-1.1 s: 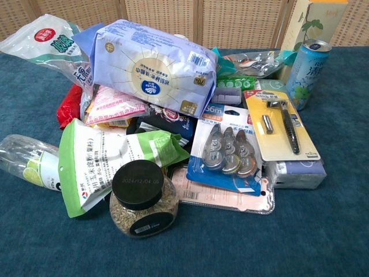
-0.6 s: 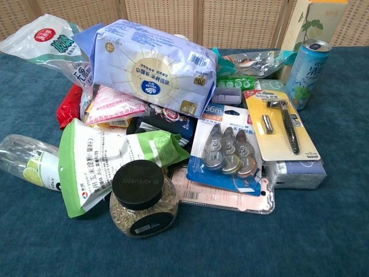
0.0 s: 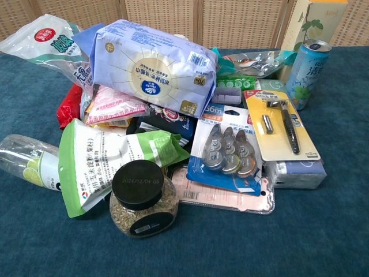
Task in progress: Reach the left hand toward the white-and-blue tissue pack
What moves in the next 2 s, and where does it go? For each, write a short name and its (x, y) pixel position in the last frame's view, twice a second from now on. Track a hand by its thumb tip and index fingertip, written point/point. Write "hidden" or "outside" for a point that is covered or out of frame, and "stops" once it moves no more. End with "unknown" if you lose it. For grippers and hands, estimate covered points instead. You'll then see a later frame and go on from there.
white-and-blue tissue pack: (152, 67) (152, 67) (152, 67) (158, 62) (144, 24)
yellow razor pack: (280, 125) (280, 125) (280, 125) (286, 126) (291, 127)
small gray-purple tissue packet: (292, 164) (292, 164) (292, 164) (297, 165) (301, 166)
five-fingered robot hand: outside outside (105, 53)/(130, 2) (136, 60)/(153, 17) outside

